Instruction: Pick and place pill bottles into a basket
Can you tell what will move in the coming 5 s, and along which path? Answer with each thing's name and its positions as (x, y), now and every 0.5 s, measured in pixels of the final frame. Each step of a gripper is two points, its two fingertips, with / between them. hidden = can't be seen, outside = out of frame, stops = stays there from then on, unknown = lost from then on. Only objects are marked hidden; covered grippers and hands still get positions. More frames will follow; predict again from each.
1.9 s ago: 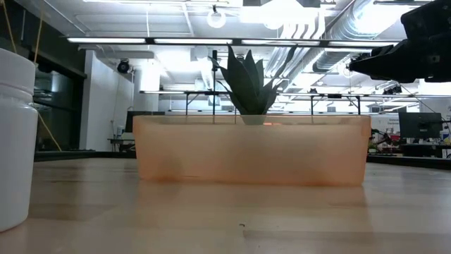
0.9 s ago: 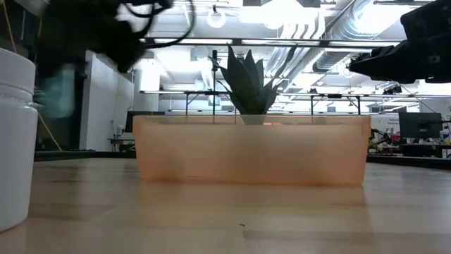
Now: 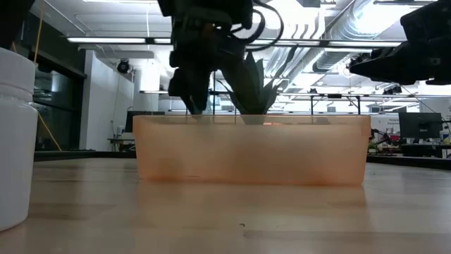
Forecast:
small white pill bottle: hidden hidden hidden hidden hidden hidden hidden hidden (163, 52) (185, 81) (214, 119)
robot's left gripper: (197, 118)/(202, 109) (202, 127)/(208, 119) (196, 129)/(202, 118) (142, 74)/(138, 53) outside outside outside outside (62, 86)/(39, 70) (214, 83)/(219, 74) (202, 128)/(204, 125)

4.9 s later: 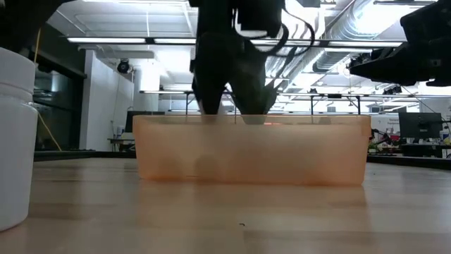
large white pill bottle: (8, 139) (8, 139) (8, 139) (8, 139) (8, 139) (16, 140) (29, 141) (63, 130) (164, 91) (244, 58) hidden
robot's left gripper: (207, 124)/(210, 120) (201, 130)/(203, 127) (183, 85)/(186, 70) (141, 8)/outside (70, 40)/outside (26, 118)/outside (45, 132)/outside (49, 132)/outside (169, 84)/(156, 63) (238, 89)/(240, 80) (256, 111)/(260, 100)

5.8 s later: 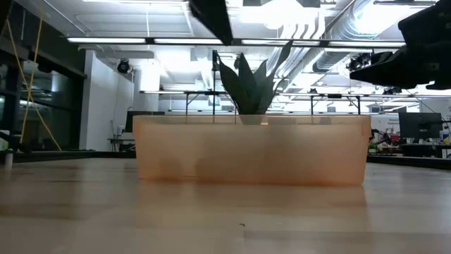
robot's left gripper: (229, 45)/(231, 41) (164, 66)/(164, 65) (109, 31)/(106, 28) (108, 38)/(107, 37) (111, 72)/(108, 70) (116, 65)/(112, 63) (121, 72)/(118, 70) stops
robot's right gripper: (351, 76)/(351, 76) (351, 76)/(351, 76) (352, 77)/(351, 77) (352, 64)/(351, 64) (356, 55)/(356, 56) (351, 47)/(350, 47) stops

